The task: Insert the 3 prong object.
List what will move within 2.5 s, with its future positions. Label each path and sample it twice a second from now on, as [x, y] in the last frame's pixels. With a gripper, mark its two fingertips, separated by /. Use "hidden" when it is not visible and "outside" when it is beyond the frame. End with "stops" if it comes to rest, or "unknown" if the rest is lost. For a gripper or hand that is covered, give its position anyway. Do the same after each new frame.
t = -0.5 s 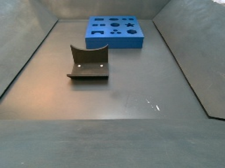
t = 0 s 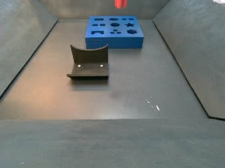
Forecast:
red three-prong peg: [121, 3] [121, 9] [116, 14] [117, 17] [117, 21] [118, 26]
robot gripper: outside [114, 3]/[129, 6] [110, 12]/[124, 14] [111, 15]/[124, 18] [112, 19]/[125, 23] [112, 24]/[125, 27]

